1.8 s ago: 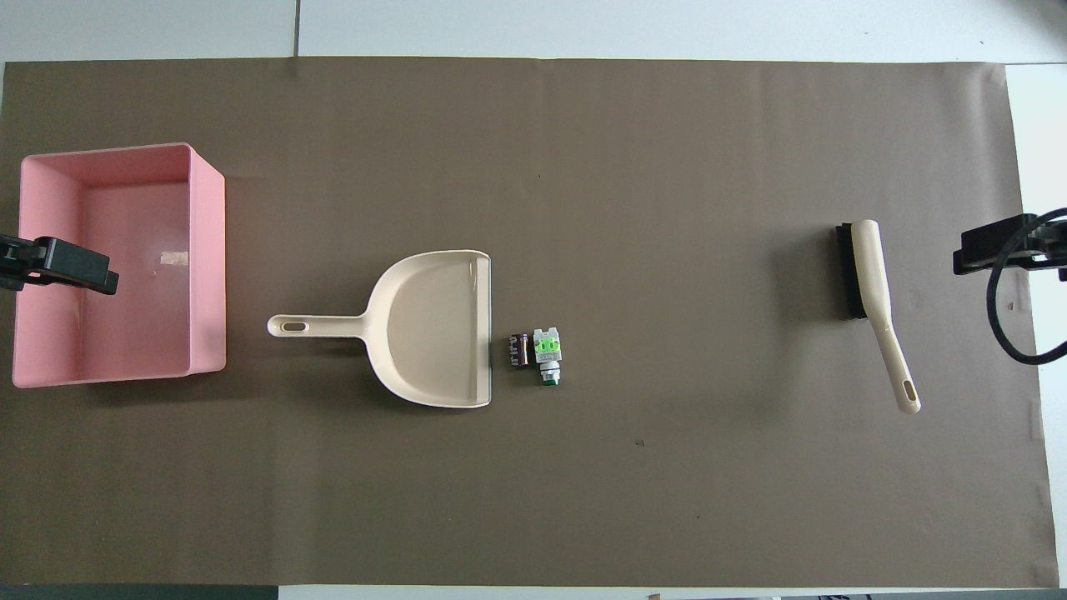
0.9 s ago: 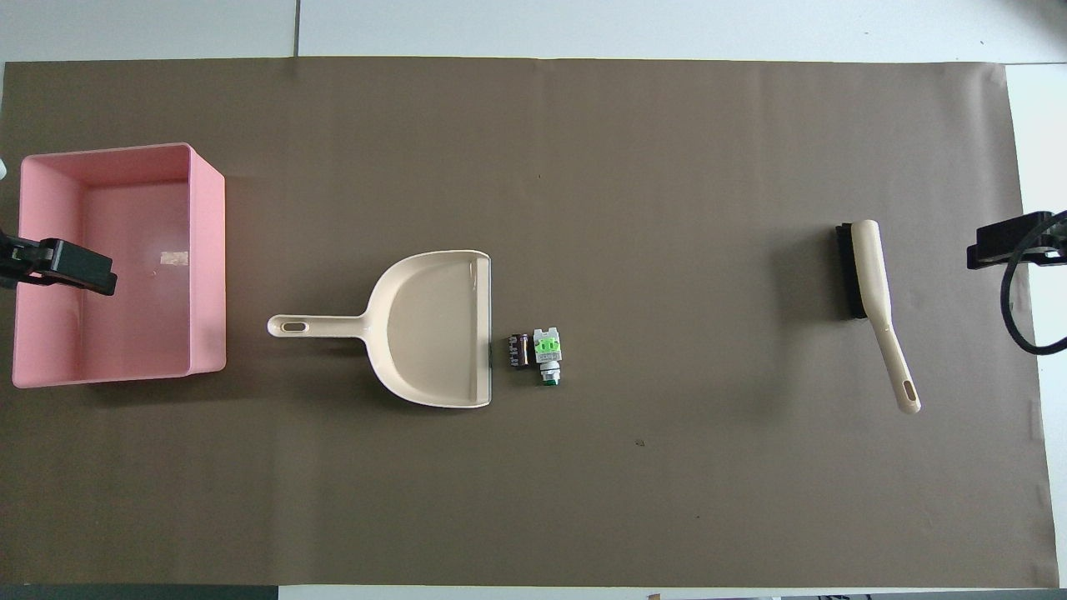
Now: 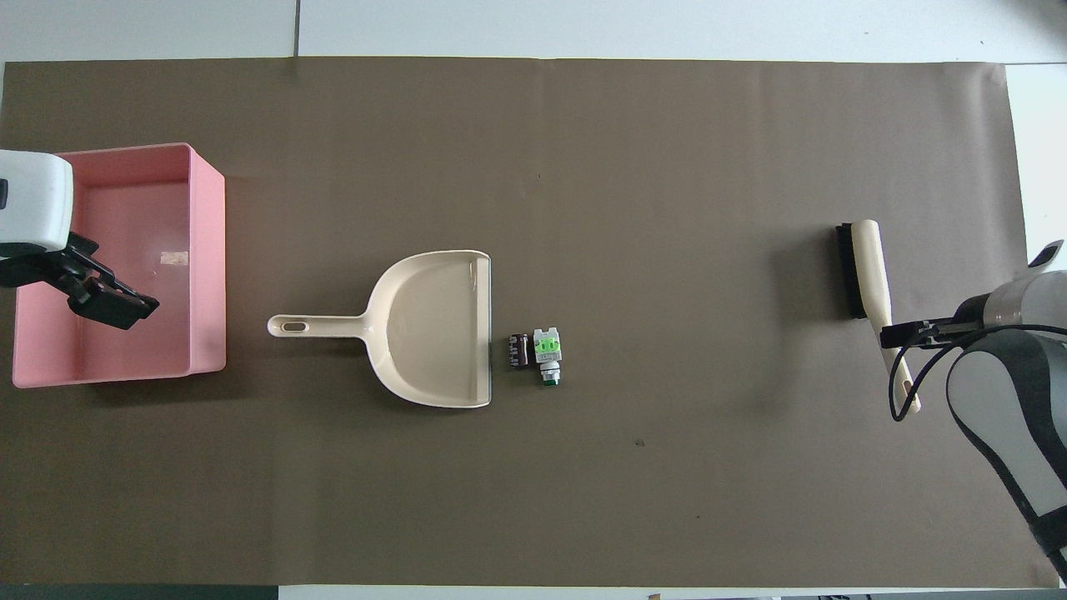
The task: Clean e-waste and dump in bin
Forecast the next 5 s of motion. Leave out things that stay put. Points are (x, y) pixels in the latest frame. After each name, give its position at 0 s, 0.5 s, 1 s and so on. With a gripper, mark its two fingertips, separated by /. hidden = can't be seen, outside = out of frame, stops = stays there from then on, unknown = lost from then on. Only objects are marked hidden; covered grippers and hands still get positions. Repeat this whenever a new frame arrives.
beige hand brush with black bristles: (877, 308) (877, 308) (877, 308) (880, 304) (794, 306) (672, 379) (624, 402) (581, 404) (511, 403) (432, 400) (478, 400)
green and grey push-button switch: (547, 355) (547, 355) (547, 355) (547, 355) (547, 355) (547, 355) (547, 355) (536, 353) (520, 350) hidden (429, 328)
black capacitor: (518, 350) (518, 350) (518, 350) (518, 350) (518, 350) (518, 350) (518, 350) (509, 351) (497, 352) hidden hidden
robot's left gripper: (142, 304)/(85, 250) (221, 331)/(196, 264) (308, 354)/(297, 290) (345, 355)/(336, 298) (349, 355)/(341, 306) (341, 338)/(339, 318) (305, 326)/(303, 304) (326, 337)/(326, 315) stops
robot's right gripper: (951, 334)/(887, 337) (924, 352)/(865, 358) (908, 355)/(873, 358) (900, 353)/(882, 354) (818, 355)/(799, 354) (672, 434)/(653, 433) (634, 458)/(616, 458) (593, 452)/(576, 452) (518, 451)/(501, 451) (435, 450)/(418, 449) (483, 456)/(463, 456)

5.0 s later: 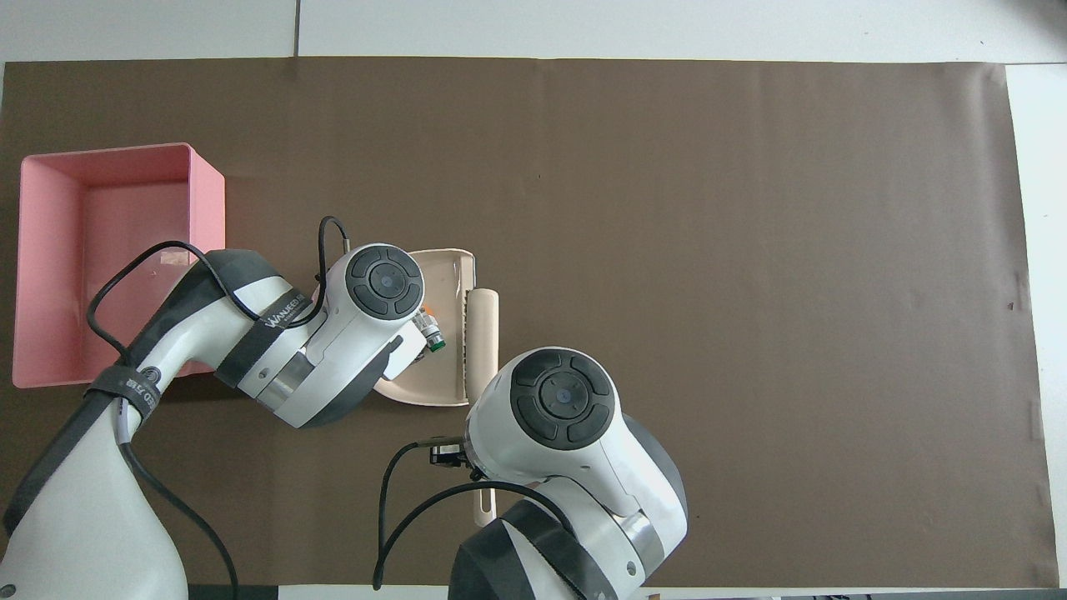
beige dustpan: (390, 327) (380, 306) (328, 284) (213, 257) (116, 240) (64, 243) (20, 246) (1, 245) (16, 242) (17, 252) (6, 259)
beige hand brush with black bristles: (482, 400) (652, 343) (803, 293) (885, 307) (872, 308) (870, 310) stops
green and grey push-button switch: (429, 328) (413, 301) (365, 279) (255, 253) (157, 238) (96, 242) (41, 244) (23, 241) (125, 218) (167, 210) (167, 210)
black capacitor: hidden (378, 344) (332, 325) (225, 303) (130, 288) (64, 287) (14, 285) (9, 270) (109, 238) (187, 310) (187, 310)
robot's left gripper: (326, 334)/(326, 313) (315, 321)/(313, 299) (265, 302)/(263, 280) (145, 276)/(145, 252) (45, 264)/(46, 240) outside outside outside outside outside outside
robot's right gripper: (492, 455)/(472, 456) (666, 408)/(645, 407) (823, 349)/(803, 348) (908, 359)/(889, 360) (893, 359)/(875, 360) (891, 360)/(874, 361) (909, 355)/(863, 360) (921, 296)/(852, 306) (1011, 222)/(924, 229) outside/(997, 248) outside/(974, 249)

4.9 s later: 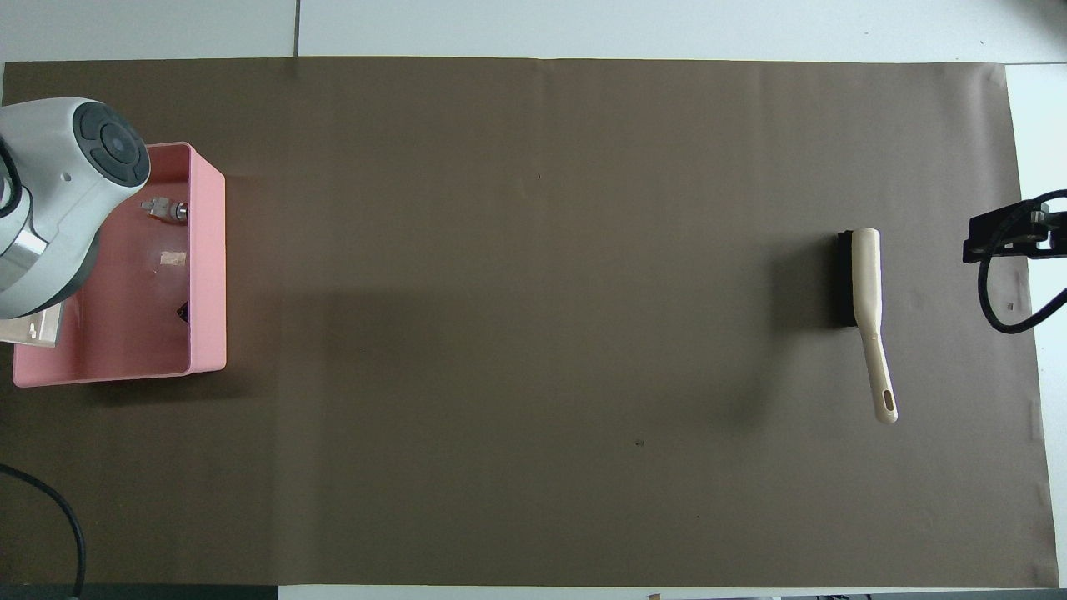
beige dustpan: (7, 258) (2, 261) (40, 262) (162, 272) (321, 298) (381, 325) (390, 329) stops
robot's left gripper: outside outside outside (51, 268)/(57, 243) (240, 293)/(244, 270) (309, 319)/(312, 298) (325, 326)/(328, 305) (315, 328)/(318, 293) (240, 333)/(210, 273) (179, 323)/(123, 280) (123, 286)/(46, 265)

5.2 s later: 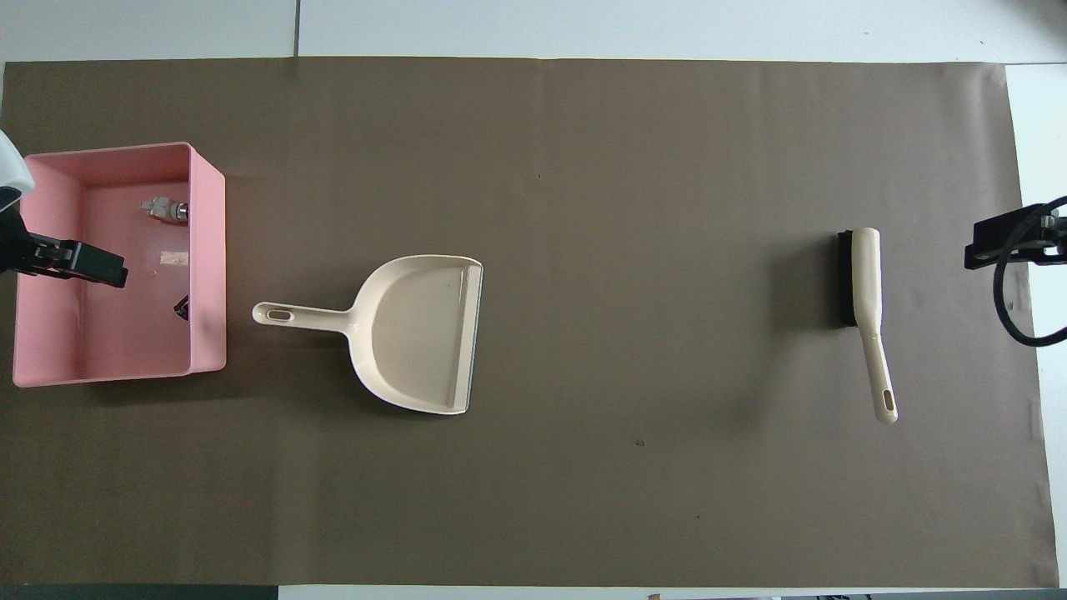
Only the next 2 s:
robot's left gripper: (111, 273)/(29, 263) (91, 270)/(4, 270) (79, 279)/outside (71, 279)/outside (72, 279)/outside

